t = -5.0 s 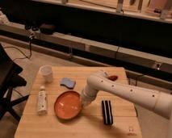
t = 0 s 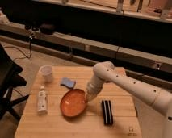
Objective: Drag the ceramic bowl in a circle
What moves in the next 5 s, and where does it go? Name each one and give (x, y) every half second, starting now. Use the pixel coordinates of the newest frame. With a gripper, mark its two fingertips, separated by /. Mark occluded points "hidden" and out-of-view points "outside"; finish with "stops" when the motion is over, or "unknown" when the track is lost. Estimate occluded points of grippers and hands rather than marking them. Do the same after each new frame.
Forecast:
robot's right gripper: (89, 101)/(88, 101) (90, 100)/(88, 100) (91, 100)/(89, 99) (92, 99)/(86, 99) (91, 100)/(87, 99) stops

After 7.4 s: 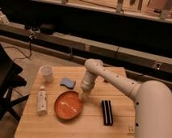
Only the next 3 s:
orange ceramic bowl: (69, 106) (68, 104) (67, 103) (70, 109) (74, 109) (74, 107) (75, 107)
robot's right gripper: (84, 101)/(80, 102) (84, 100)/(80, 101) (83, 100)/(79, 100) (86, 106)/(82, 106) (91, 105)/(89, 105) (87, 103)/(86, 103) (86, 102)/(85, 102)

